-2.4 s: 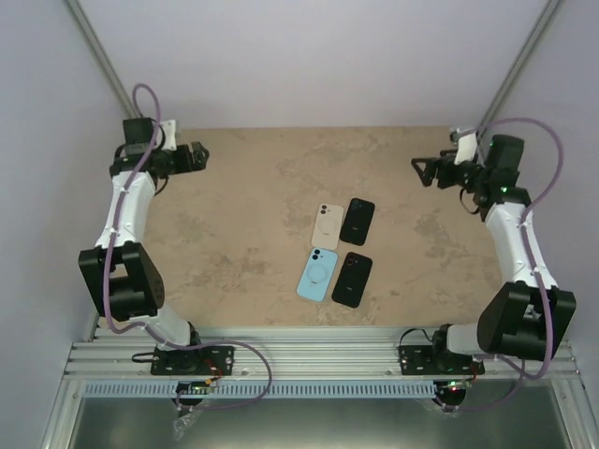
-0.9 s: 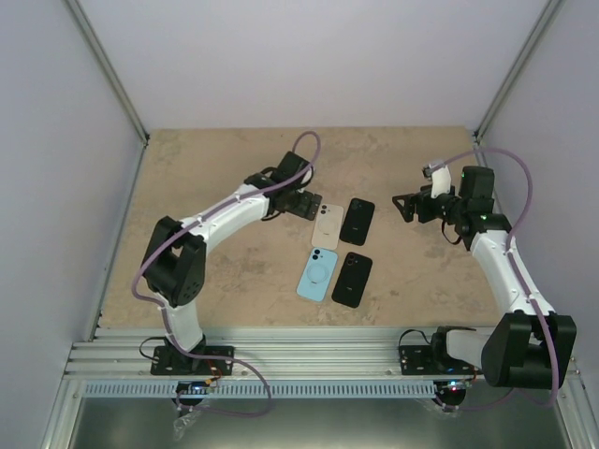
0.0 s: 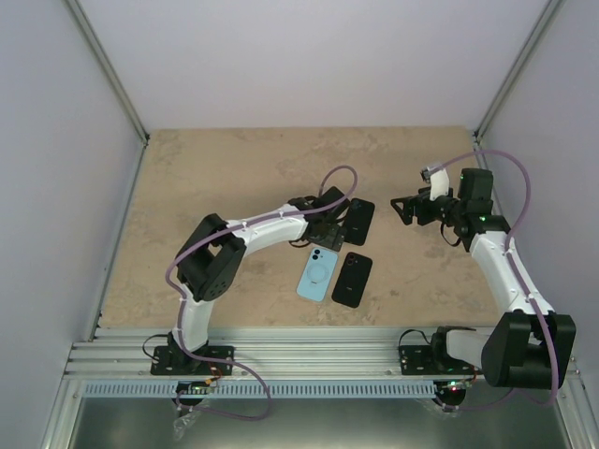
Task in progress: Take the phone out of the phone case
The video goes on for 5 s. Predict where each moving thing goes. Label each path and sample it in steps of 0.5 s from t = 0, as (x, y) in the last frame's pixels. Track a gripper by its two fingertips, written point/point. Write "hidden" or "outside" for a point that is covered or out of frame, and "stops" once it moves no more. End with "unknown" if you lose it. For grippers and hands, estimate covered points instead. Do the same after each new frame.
phone in beige case: (328, 226) hidden hidden hidden hidden hidden (324, 197) (331, 214) (333, 227) (335, 235) (329, 241)
robot's left gripper: (307, 230)/(337, 241) (311, 235)/(342, 245) (311, 234)/(341, 243) (312, 227)/(336, 235) (297, 219)/(322, 227) (296, 201)/(321, 209) (301, 199)/(319, 211) (310, 218)/(318, 234) (312, 229)/(315, 246) (311, 230)/(314, 248) (297, 208)/(307, 238)
robot's right gripper: (392, 202)/(419, 192) (392, 203)/(419, 193) (393, 201)/(420, 192) (394, 197)/(421, 189) (395, 186)/(421, 177) (391, 180)/(416, 163) (387, 181)/(408, 146) (368, 222)/(368, 183) (355, 233)/(349, 212) (352, 231)/(350, 228) (351, 235)/(350, 231)

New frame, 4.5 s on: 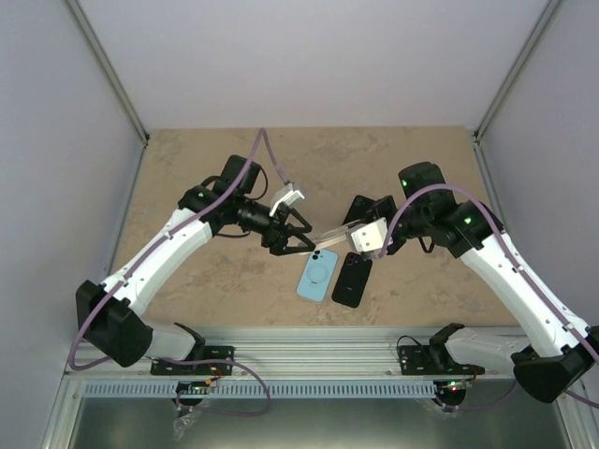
phone in beige case: (335, 235) (329, 241) (325, 250) (322, 253) (320, 256) (318, 250) (313, 225) (305, 188) (298, 162) stops
robot's left gripper: (311, 229)/(314, 248) (297, 208)/(307, 239) (303, 232)/(308, 259) (312, 239)/(314, 256) (310, 241)/(312, 257) (310, 250)/(310, 255) (302, 214)/(303, 217) (290, 178)/(291, 179) (288, 167)/(289, 168) stops
robot's right gripper: (352, 231)/(351, 228) (351, 235)/(350, 231) (342, 248)/(341, 245) (341, 253)/(340, 249) (339, 255)/(338, 252) (338, 253)/(338, 250) (345, 222)/(345, 185) (348, 180)/(352, 152) (331, 174)/(331, 159) (313, 167)/(312, 161) (299, 167)/(299, 165)

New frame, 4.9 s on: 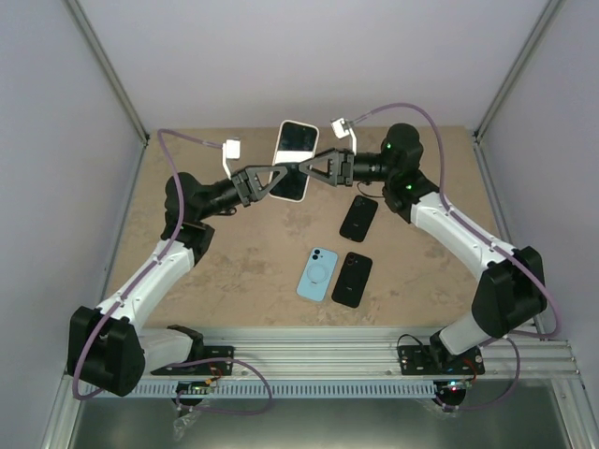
phone in beige case: (294, 161) (293, 163) (304, 166) (314, 169) (321, 172) (321, 172) (321, 172) (322, 170) stops
robot's left gripper: (286, 168)/(286, 169) (285, 170)/(285, 171) (284, 174)/(288, 179) (286, 188)/(290, 203) (287, 195)/(290, 209) (296, 193)/(298, 205) (296, 195)/(298, 205) (297, 194)/(299, 202) stops
robot's right gripper: (300, 167)/(300, 165) (297, 164)/(297, 164) (307, 163)/(307, 162) (325, 168)/(324, 167) (326, 174)/(325, 172) (326, 174)/(325, 173) (326, 174)/(325, 173) (328, 172)/(327, 170) stops

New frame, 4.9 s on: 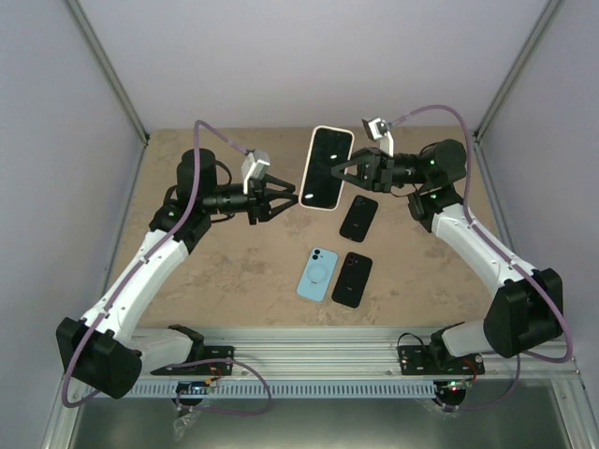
robot's left gripper: (295, 189)/(299, 199) (299, 196)/(301, 211) (303, 190)/(306, 203) (303, 188)/(307, 200) (297, 180)/(303, 191) (301, 191)/(301, 206) (301, 186)/(303, 198) stops

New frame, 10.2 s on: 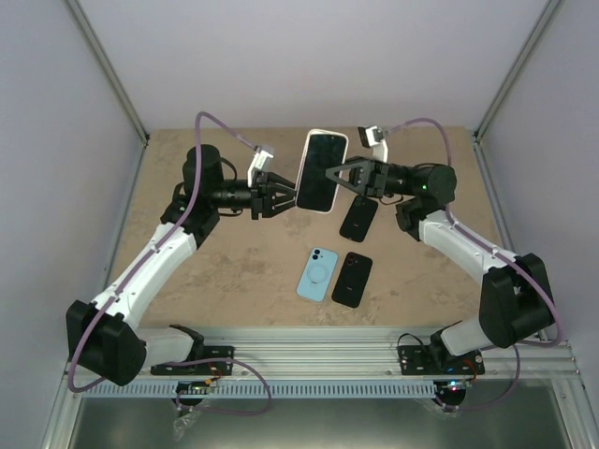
phone in beige case: (321, 171) (317, 181) (311, 189) (311, 196) (306, 192) (292, 168) (277, 161) (275, 164) (273, 166) (271, 167) (267, 165)
robot's left gripper: (304, 191)/(305, 197) (304, 194)/(305, 200) (304, 199)/(305, 206) (307, 209)/(307, 216) (301, 205)/(301, 205) (287, 176)/(287, 176) (272, 172)/(272, 170) (271, 174)/(272, 172) (271, 173)/(272, 171) (270, 173)/(270, 171) (265, 169)/(265, 167)
robot's right gripper: (325, 174)/(324, 173) (320, 183)/(319, 182) (314, 194)/(313, 192) (315, 207)/(313, 205) (311, 204)/(310, 202) (317, 178)/(312, 166) (290, 171)/(304, 145) (273, 192)/(286, 163) (270, 191)/(280, 166) (271, 188)/(277, 171) (271, 183)/(274, 172)

